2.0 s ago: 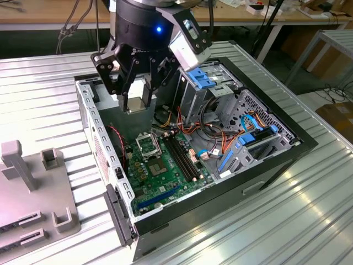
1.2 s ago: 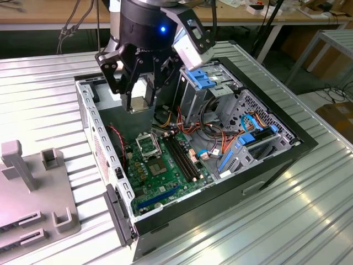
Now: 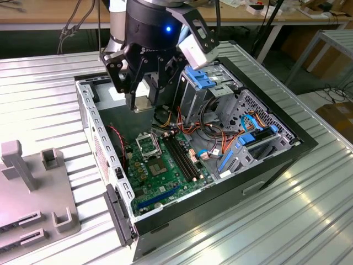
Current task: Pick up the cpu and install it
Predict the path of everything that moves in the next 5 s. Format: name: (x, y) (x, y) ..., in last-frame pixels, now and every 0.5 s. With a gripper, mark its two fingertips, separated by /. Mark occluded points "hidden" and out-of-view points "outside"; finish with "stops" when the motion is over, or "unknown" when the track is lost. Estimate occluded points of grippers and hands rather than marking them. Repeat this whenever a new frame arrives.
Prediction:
square silver CPU chip: (143, 103) (145, 103) (146, 103) (148, 102) (151, 101) (154, 101) (157, 100) (159, 100) (161, 100) stops
gripper: (151, 103)/(132, 107) (152, 102)/(133, 106) (154, 102)/(135, 106) (156, 102)/(138, 105) (158, 101)/(140, 105) (161, 101)/(143, 104) (163, 100)/(145, 104) (166, 100)/(148, 103) (167, 99)/(149, 103) stops

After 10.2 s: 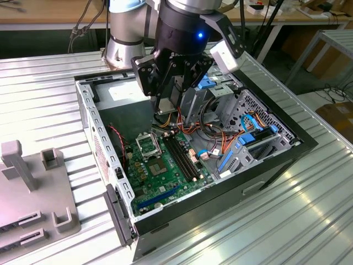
square silver CPU chip: (167, 106) (166, 107) (166, 107) (166, 108) (165, 111) (165, 115) (164, 119) (164, 119) stops
gripper: (173, 105)/(155, 109) (173, 106)/(155, 110) (172, 106)/(155, 110) (173, 106)/(155, 110) (173, 110)/(155, 114) (172, 114)/(154, 119) (171, 118)/(154, 122) (170, 120)/(154, 124) stops

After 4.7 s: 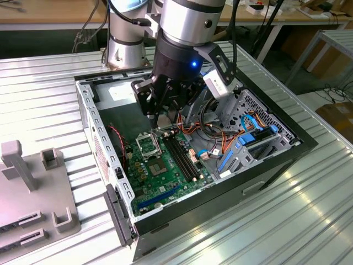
square silver CPU chip: (164, 121) (164, 122) (164, 124) (163, 124) (163, 124) (163, 125) (163, 126) (163, 127) stops
gripper: (170, 121)/(153, 125) (170, 122)/(153, 127) (170, 123)/(153, 127) (170, 123)/(153, 128) (170, 124)/(153, 128) (169, 125)/(153, 129) (169, 126)/(153, 130) (169, 126)/(153, 130) stops

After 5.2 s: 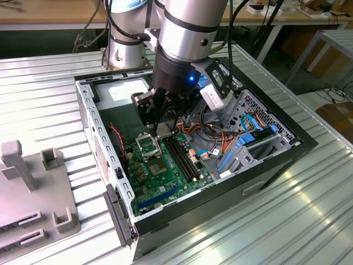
square silver CPU chip: (163, 130) (164, 131) (164, 132) (164, 133) (164, 133) (164, 133) (165, 135) (166, 137) (166, 138) (167, 140) (167, 142)
gripper: (169, 129)/(153, 133) (169, 130)/(153, 134) (170, 131)/(154, 135) (170, 132)/(154, 136) (170, 132)/(154, 136) (170, 132)/(154, 136) (170, 132)/(154, 137) (169, 135)/(154, 140) (172, 137)/(157, 141) (173, 139)/(158, 144) (173, 142)/(158, 146)

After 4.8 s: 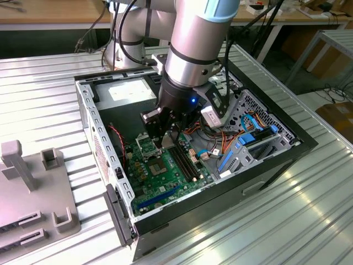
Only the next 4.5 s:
square silver CPU chip: (167, 141) (167, 143) (167, 144) (167, 144) (165, 146) (162, 150) (162, 154) (162, 157) stops
gripper: (173, 141)/(158, 145) (173, 142)/(158, 147) (173, 142)/(158, 147) (172, 142)/(158, 147) (170, 146)/(156, 150) (167, 149)/(153, 154) (167, 153)/(153, 158) (167, 157)/(153, 161) stops

